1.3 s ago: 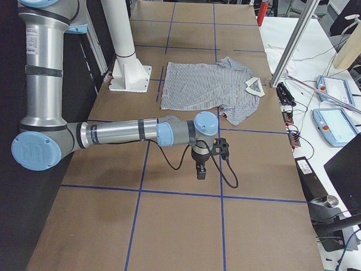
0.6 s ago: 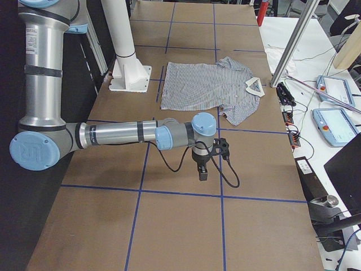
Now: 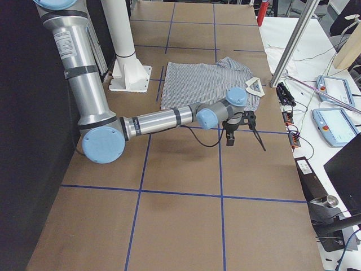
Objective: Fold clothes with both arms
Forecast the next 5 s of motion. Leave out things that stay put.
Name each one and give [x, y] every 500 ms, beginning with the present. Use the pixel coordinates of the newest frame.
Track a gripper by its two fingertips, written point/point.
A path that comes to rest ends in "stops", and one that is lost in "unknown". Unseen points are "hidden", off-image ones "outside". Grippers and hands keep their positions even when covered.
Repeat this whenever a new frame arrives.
robot's left gripper: outside outside outside outside outside outside outside outside outside outside [218, 9]/[215, 11]
robot's right gripper: [226, 130]/[227, 145] [247, 112]/[246, 125] [247, 112]/[244, 124] [243, 118]/[241, 128] [240, 118]/[238, 127] [238, 120]/[237, 126] [237, 118]/[237, 118] [238, 102]/[238, 102] [239, 95]/[239, 96] [241, 90]/[240, 95] [240, 80]/[237, 91]

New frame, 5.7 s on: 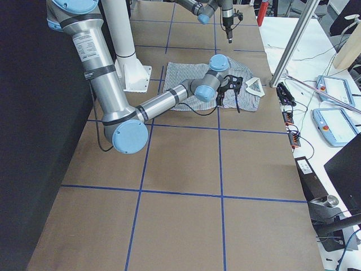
robot's left gripper: [228, 39]/[230, 44] [230, 52]/[233, 57] [230, 55]/[232, 59] [228, 57]/[230, 60] [228, 58]/[229, 60] [230, 58]/[230, 58] [233, 65]/[233, 65] [234, 69]/[234, 69] [228, 67]/[231, 70] [212, 58]/[213, 59] [206, 53]/[206, 53]
robot's right gripper: [225, 90]/[221, 104] [220, 93]/[216, 107] [220, 92]/[216, 106] [220, 92]/[216, 107] [220, 93]/[217, 107] [220, 93]/[216, 107] [220, 93]/[217, 107] [220, 93]/[217, 107] [220, 87]/[216, 101] [202, 82]/[196, 93] [183, 89]/[176, 99]

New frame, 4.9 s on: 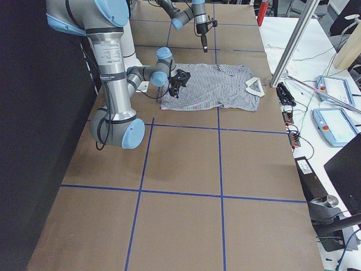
robot's left gripper: [206, 53]/[207, 54] [205, 53]/[206, 54] [205, 53]/[206, 54] [205, 54]/[206, 55] [205, 54]/[206, 55] [199, 56]/[201, 58] [178, 59]/[180, 62] [172, 62]/[174, 65] [172, 62]/[173, 65] [172, 63]/[173, 63] [169, 59]/[169, 59]
robot's right gripper: [185, 88]/[178, 98] [175, 93]/[167, 102] [170, 101]/[162, 108] [168, 105]/[162, 111] [164, 108]/[163, 108] [163, 102]/[163, 103] [163, 102]/[163, 102] [163, 102]/[163, 102] [163, 101]/[163, 102] [163, 100]/[163, 101] [162, 99]/[162, 99]

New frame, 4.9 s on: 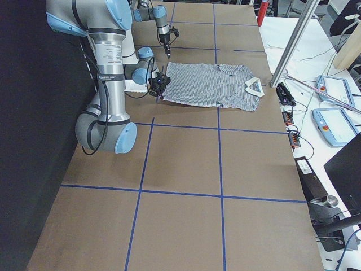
striped polo shirt: [212, 86] [212, 86] [212, 86] [212, 86] [212, 86] [212, 86] [212, 86] [211, 85] [208, 85] [203, 84] [212, 85]
robot's left gripper: [170, 59]/[170, 59] [165, 59]/[165, 59] [168, 60]/[169, 62] [169, 60]/[169, 63] [169, 61]/[170, 64] [169, 62]/[170, 65] [170, 63]/[171, 64] [170, 63]/[170, 63] [166, 57]/[166, 57] [163, 52]/[163, 52] [189, 52]/[189, 52]
robot's right gripper: [162, 99]/[162, 99] [162, 99]/[161, 99] [162, 100]/[161, 100] [161, 100]/[161, 100] [161, 100]/[161, 100] [161, 100]/[161, 100] [161, 100]/[161, 100] [161, 100]/[161, 100] [160, 98]/[160, 98] [157, 94]/[157, 95] [179, 90]/[179, 90]

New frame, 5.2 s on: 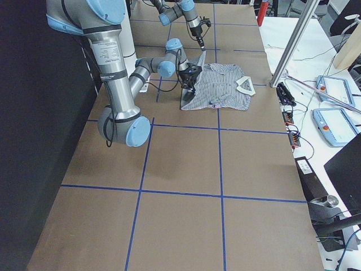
striped polo shirt: [215, 86] [223, 86] [224, 86] [225, 86] [225, 86] [225, 86] [225, 86] [225, 86] [225, 86] [225, 86] [219, 88]
robot's left gripper: [205, 51]/[205, 51] [225, 49]/[225, 49] [232, 54]/[232, 54] [234, 58]/[234, 58] [235, 59]/[235, 59] [234, 59]/[235, 61] [233, 56]/[234, 58] stops
robot's right gripper: [195, 92]/[195, 92] [223, 98]/[223, 98] [235, 102]/[234, 102] [239, 107]/[239, 108] [241, 107]/[240, 107] [242, 104]/[240, 107] [237, 97]/[231, 105] [224, 94]/[217, 102] [211, 99]/[204, 106] [205, 103]/[198, 110] [202, 106]/[200, 107]

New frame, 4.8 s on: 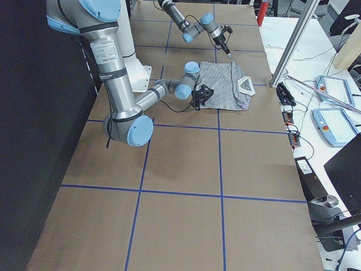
striped polo shirt: [225, 86] [213, 89] [201, 92] [189, 94] [179, 95] stops
robot's left gripper: [230, 57]/[231, 58] [230, 57]/[231, 58] [228, 58]/[228, 59] [217, 59]/[218, 58] [204, 59]/[205, 59] [195, 64]/[197, 65] [187, 64]/[190, 66] [183, 66]/[185, 69] [185, 66]/[186, 69] stops
robot's right gripper: [204, 105]/[199, 110] [200, 105]/[200, 105] [175, 95]/[175, 95] [143, 89]/[142, 90] [161, 88]/[153, 95] [180, 90]/[171, 100] [183, 91]/[174, 101] stops

